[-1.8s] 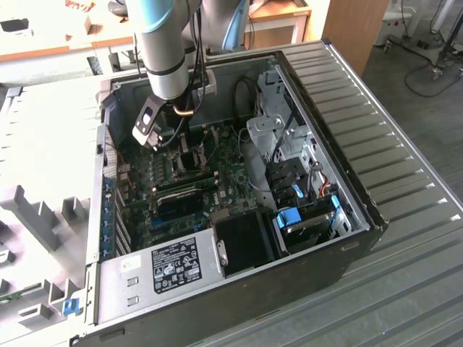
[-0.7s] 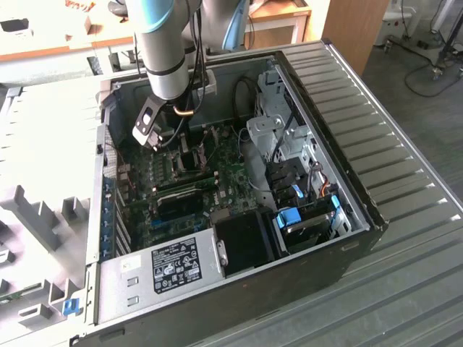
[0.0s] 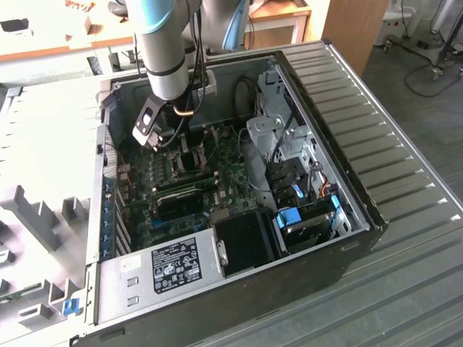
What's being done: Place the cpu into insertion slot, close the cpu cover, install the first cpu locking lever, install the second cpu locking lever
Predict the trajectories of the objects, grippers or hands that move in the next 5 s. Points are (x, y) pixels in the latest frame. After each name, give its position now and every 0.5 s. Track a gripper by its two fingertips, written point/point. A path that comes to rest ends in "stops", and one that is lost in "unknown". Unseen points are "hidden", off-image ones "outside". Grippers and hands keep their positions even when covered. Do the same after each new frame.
black robot gripper: (190, 169)/(186, 152) (190, 170)/(186, 151) (190, 170)/(186, 150) (190, 169)/(185, 149) (189, 166)/(185, 147) (189, 165)/(185, 146) (189, 164)/(185, 147) (189, 163)/(185, 148) (188, 162)/(186, 150) (188, 160)/(186, 152) (188, 158)/(187, 155)

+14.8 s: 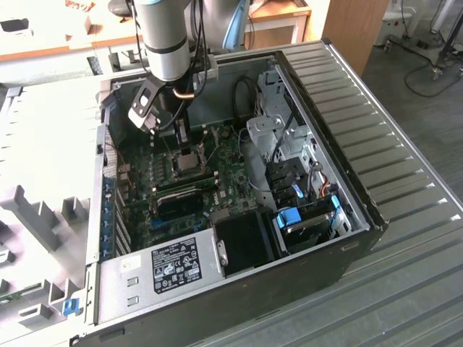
black robot gripper: (186, 154)/(185, 152) (186, 154)/(185, 152) (186, 153)/(185, 151) (185, 150)/(185, 148) (185, 149)/(184, 146) (185, 148)/(184, 146) (185, 148)/(184, 145) (184, 146)/(184, 144) (184, 143)/(183, 141) (183, 140)/(183, 138) (183, 138)/(182, 136)

